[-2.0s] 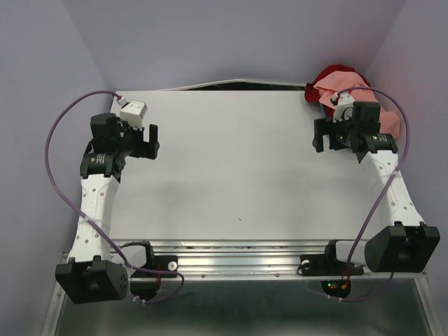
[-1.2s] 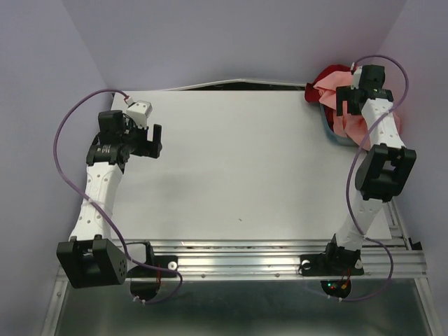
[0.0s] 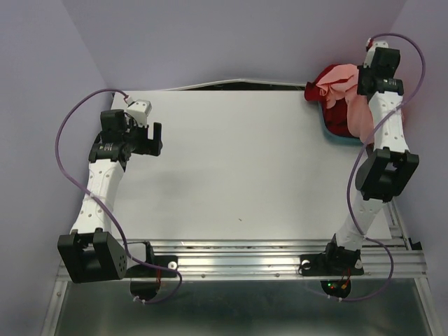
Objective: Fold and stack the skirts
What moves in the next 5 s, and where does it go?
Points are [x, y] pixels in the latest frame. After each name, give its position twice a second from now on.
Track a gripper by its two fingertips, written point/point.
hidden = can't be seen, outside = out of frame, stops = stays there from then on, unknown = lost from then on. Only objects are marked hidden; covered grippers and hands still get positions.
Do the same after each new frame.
pink pleated skirt: [358, 101] [344, 77] [318, 83] [233, 131] [190, 169] [190, 169] [190, 169] [190, 169] [195, 172] [206, 177] [204, 182]
robot's left gripper: [139, 140]/[162, 145] [138, 128]/[161, 132] [134, 119]/[158, 122] [134, 112]/[158, 118] [145, 125]/[166, 136] [170, 92]/[187, 101] [196, 127]/[208, 138] [213, 136]/[222, 145] [220, 134]/[220, 134] [195, 154]/[195, 154] [200, 128]/[200, 128]
robot's right gripper: [367, 86]/[367, 86] [380, 22]/[380, 22] outside [216, 108]/[216, 108] [217, 151]/[229, 142] [226, 152]/[237, 151] [234, 156]/[246, 155] [253, 139]/[268, 139] [257, 136]/[272, 135] [254, 132]/[265, 130] [261, 154]/[272, 148]

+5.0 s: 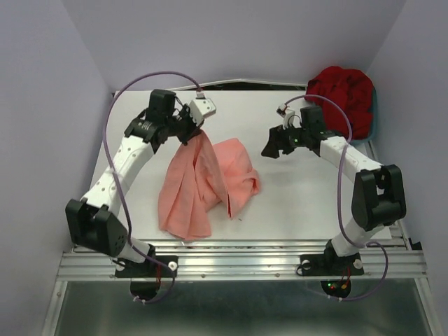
pink pleated skirt: [204, 183] [199, 168] [199, 168] [197, 168] [212, 123] [212, 132] [217, 138] [212, 73] [225, 118] [225, 159] [221, 168]
robot's left gripper: [200, 131]/[200, 131] [202, 131]/[202, 131] [202, 136]/[202, 136] [195, 134]/[195, 134] [171, 91]/[171, 91] [167, 107]/[167, 107] [167, 95]/[167, 95] [168, 38]/[168, 38] [183, 127]/[183, 127] [174, 164]/[174, 185] [161, 141]/[171, 153]
robot's right gripper: [261, 154]/[272, 148] [243, 191]/[253, 176] [218, 203]/[228, 182] [230, 165]/[230, 165] [258, 97]/[259, 97] [260, 89]/[260, 89] [262, 89]/[263, 89] [260, 43]/[261, 42] [259, 133]/[259, 132] [264, 196]/[264, 172] [259, 149]/[267, 130]

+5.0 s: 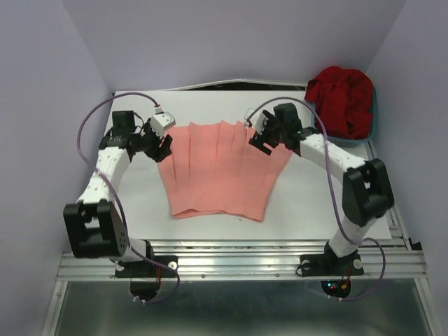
pink pleated skirt: [221, 168] [221, 169] [215, 171] [204, 174] [207, 177] [221, 183] [224, 190] [225, 192] [225, 192] [225, 192] [228, 179]
robot's left gripper: [162, 142]/[171, 152] [172, 163]/[180, 165] [196, 124]/[202, 127] [178, 108]/[191, 115] [171, 152]/[178, 157] [190, 182]/[193, 187] [197, 166]/[202, 177] [190, 111]/[197, 119] [189, 128]/[196, 136] [189, 140]/[192, 143] [190, 134]/[190, 134]
robot's right gripper: [257, 146]/[265, 128] [260, 160]/[266, 148] [238, 208]/[241, 196] [235, 158]/[242, 150] [235, 166]/[243, 159] [250, 173]/[255, 166] [259, 191]/[264, 183] [262, 126]/[270, 116] [265, 148]/[272, 136] [266, 151]/[267, 149] [270, 121]/[270, 121]

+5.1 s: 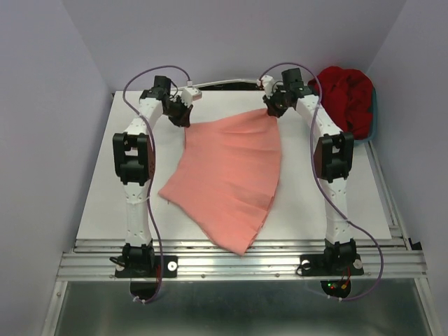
pink pleated skirt: [229, 177] [226, 144] [213, 154] [210, 172] [209, 157] [220, 149] [220, 149] [219, 148] [211, 144] stops
robot's left gripper: [189, 124]/[189, 124] [184, 104]/[184, 104] [160, 117]/[160, 117] [159, 192]/[159, 192] [158, 177]/[158, 177] [178, 175]/[179, 181] [174, 159]/[178, 168] [175, 166]/[178, 172] [189, 171]/[194, 180] [195, 169]/[202, 174] [195, 170]/[201, 175]
robot's right gripper: [271, 113]/[271, 113] [271, 88]/[271, 88] [239, 125]/[239, 125] [247, 193]/[247, 193] [247, 167]/[247, 167] [263, 153]/[269, 140] [261, 150]/[267, 145] [252, 162]/[257, 161] [250, 136]/[257, 134] [232, 163]/[240, 168] [206, 178]/[211, 182]

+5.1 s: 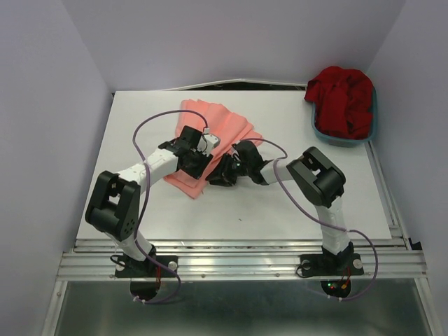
robot's left gripper: [195, 171]/[202, 175] [198, 176]/[201, 179] [201, 173]/[201, 173] [203, 187]/[203, 187] [207, 188]/[207, 188] [208, 189]/[208, 189] [208, 189]/[208, 189] [208, 189]/[208, 189] [210, 187]/[210, 187] [210, 187]/[210, 188] [204, 164]/[216, 177]
robot's right gripper: [207, 178]/[211, 182] [210, 180]/[210, 180] [210, 178]/[210, 179] [209, 178]/[209, 178] [226, 170]/[228, 172] [240, 130]/[248, 133] [235, 127]/[244, 130] [240, 127]/[240, 127] [251, 113]/[251, 113] [262, 134]/[262, 134] [264, 125]/[264, 125]

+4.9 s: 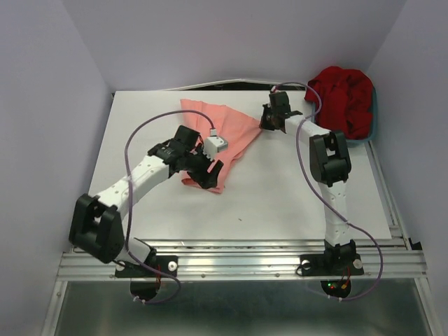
robot's left gripper: [206, 173]/[217, 185] [175, 130]/[189, 131] [185, 120]/[194, 117] [205, 116]/[205, 116] [221, 120]/[222, 120] [181, 123]/[198, 125] [174, 135]/[184, 155] [188, 174]/[185, 194] [199, 164]/[197, 182] [204, 166]/[204, 172] [205, 173]/[205, 174]
robot's right gripper: [263, 125]/[263, 125] [264, 123]/[264, 123] [265, 123]/[265, 123] [265, 123]/[265, 123] [265, 123]/[265, 122] [258, 112]/[275, 104] [213, 132]/[224, 121] [218, 167]/[226, 163] [219, 167]/[225, 164] [218, 167]/[225, 164] [217, 154]/[226, 150]

